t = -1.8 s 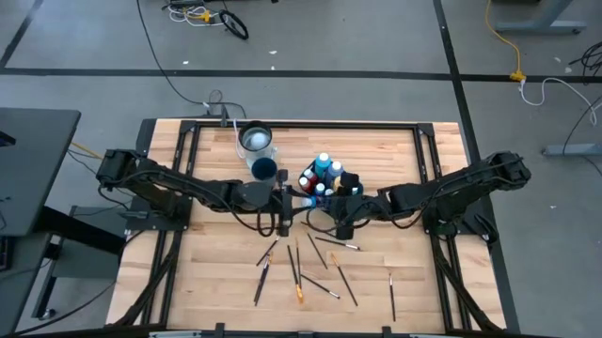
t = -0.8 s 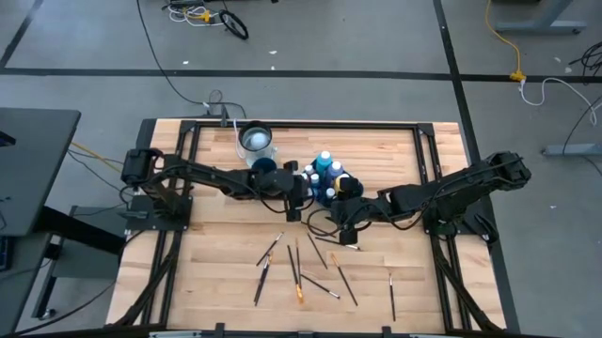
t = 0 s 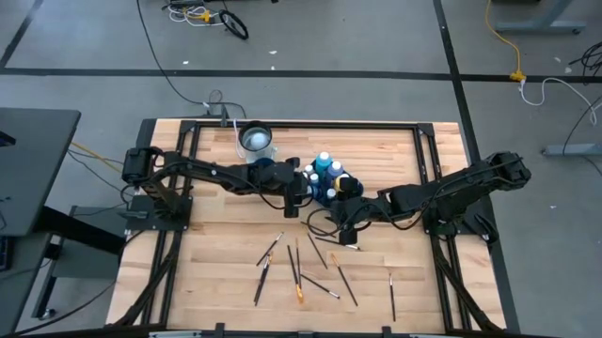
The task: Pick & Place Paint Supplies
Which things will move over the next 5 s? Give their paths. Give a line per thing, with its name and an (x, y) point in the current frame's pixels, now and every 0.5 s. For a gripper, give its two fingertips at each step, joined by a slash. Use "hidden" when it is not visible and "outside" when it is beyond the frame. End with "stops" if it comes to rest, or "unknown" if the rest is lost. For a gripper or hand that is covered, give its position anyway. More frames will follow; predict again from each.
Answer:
robot's left gripper: (313, 184)/(313, 194) (315, 182)/(315, 194) (320, 183)/(320, 195) (306, 191)/(307, 198) (306, 181)/(307, 183) (308, 184)/(308, 185) (309, 184)/(309, 185) (313, 184)/(313, 185) (305, 179)/(306, 183) (304, 178)/(305, 181) (312, 183)/(312, 186)
robot's right gripper: (325, 217)/(326, 203) (324, 217)/(324, 203) (325, 222)/(324, 208) (324, 227)/(324, 214) (329, 230)/(328, 217) (343, 237)/(343, 224) (342, 226)/(342, 213) (337, 225)/(337, 212) stops

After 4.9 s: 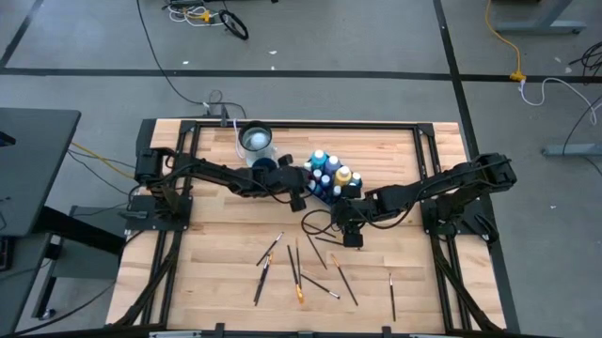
small blue paint bottle: (314, 187) (322, 190) stops
robot's left gripper: (310, 182)/(311, 185) (318, 186)/(319, 189) (318, 188)/(319, 191) (312, 199)/(312, 205) (288, 219)/(290, 227) (284, 228)/(286, 234) (282, 230)/(284, 236) (285, 233)/(285, 233) (288, 188)/(288, 188) (282, 147)/(282, 147) (282, 145)/(282, 145)
robot's right gripper: (337, 225)/(336, 212) (336, 225)/(336, 212) (327, 226)/(326, 213) (317, 238)/(314, 225) stops

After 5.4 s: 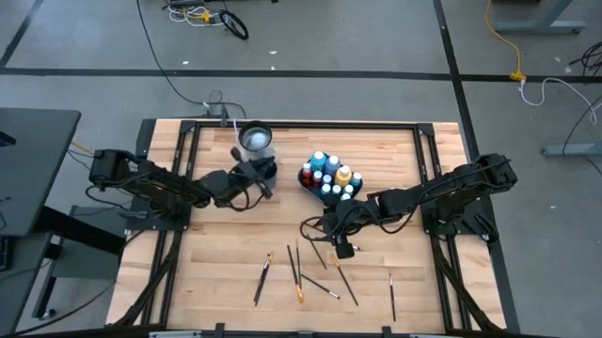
black paintbrush with silver ferrule: (339, 244) (339, 244) (339, 244) (339, 244) (339, 245) (333, 242) (306, 230) (296, 227) (292, 219) (292, 204) (292, 190)
robot's left gripper: (274, 157)/(275, 157) (271, 154)/(274, 158) (278, 165)/(282, 170) (279, 166)/(282, 171) (279, 166)/(282, 171) (287, 180)/(288, 185) (302, 195)/(303, 203) (303, 210)/(302, 218) (304, 208)/(303, 216) (303, 210)/(303, 211) (301, 183)/(302, 185)
robot's right gripper: (317, 240)/(314, 227) (317, 241)/(314, 227) (340, 251)/(338, 238) (362, 254)/(361, 242) (360, 249)/(359, 244) (353, 242)/(353, 242) (321, 207)/(321, 207) (314, 206)/(314, 206) (305, 200)/(305, 200) (303, 205)/(301, 205) (303, 212)/(303, 206)

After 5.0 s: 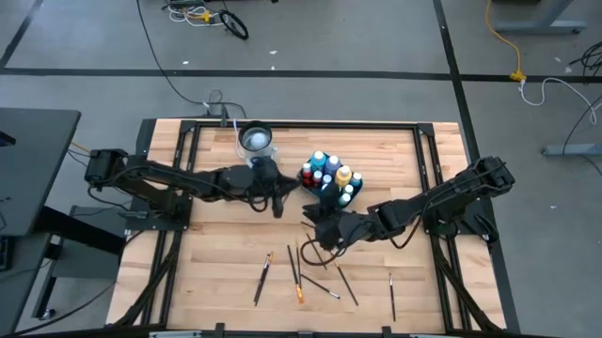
black paintbrush with silver ferrule: (292, 190) (277, 157) (269, 161) (265, 165) stops
robot's left gripper: (301, 183)/(302, 185) (285, 149)/(285, 150) (271, 152)/(272, 153) (269, 155)/(272, 158) (270, 157)/(274, 162) (282, 208)/(283, 217) (260, 250)/(264, 257) (268, 260)/(272, 267) (271, 245)/(274, 253) (279, 241)/(282, 250) (280, 242)/(283, 250)
robot's right gripper: (303, 212)/(303, 206) (304, 224)/(304, 217) (299, 231)/(299, 224) (293, 227)/(294, 219) (292, 222)/(294, 208) (294, 223)/(296, 208) (295, 224)/(297, 209) (296, 224)/(297, 209) (296, 230)/(297, 215) stops

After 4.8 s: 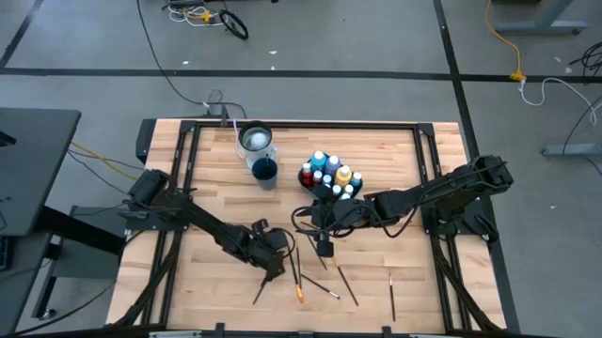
robot's left gripper: (281, 243)/(284, 252) (282, 241)/(283, 244) (285, 221)/(285, 221) (275, 211)/(275, 212) (293, 212)/(293, 212) (288, 215)/(288, 215) (287, 215)/(288, 216) (290, 233)/(291, 238) (291, 249)/(294, 261) (279, 251)/(282, 261) (274, 249)/(278, 257)
robot's right gripper: (296, 231)/(296, 216) (296, 231)/(296, 216) (294, 230)/(294, 215) (284, 230)/(283, 215) (279, 222)/(278, 207) (280, 226)/(278, 213) (282, 222)/(282, 221) (291, 244)/(289, 237) stops

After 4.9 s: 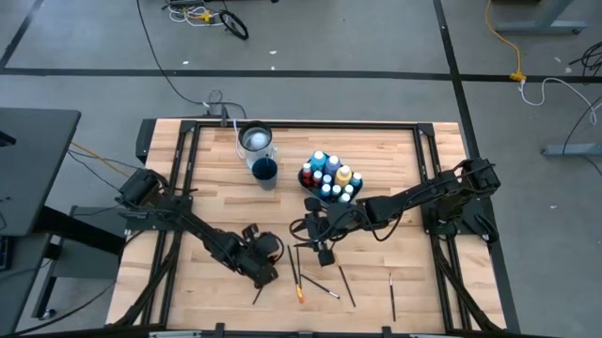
orange-tipped paintbrush: (266, 280) (270, 281) (267, 272) (266, 271) (265, 269) hidden hidden hidden hidden (265, 158) (264, 163)
robot's left gripper: (273, 248)/(277, 256) (277, 251)/(280, 260) (278, 246)/(281, 253) (280, 243)/(283, 250) (278, 242)/(281, 248) (282, 241)/(282, 241) (277, 229)/(277, 229) (272, 186)/(272, 186) (281, 147)/(281, 147) (267, 148)/(267, 148) (263, 155)/(263, 155)

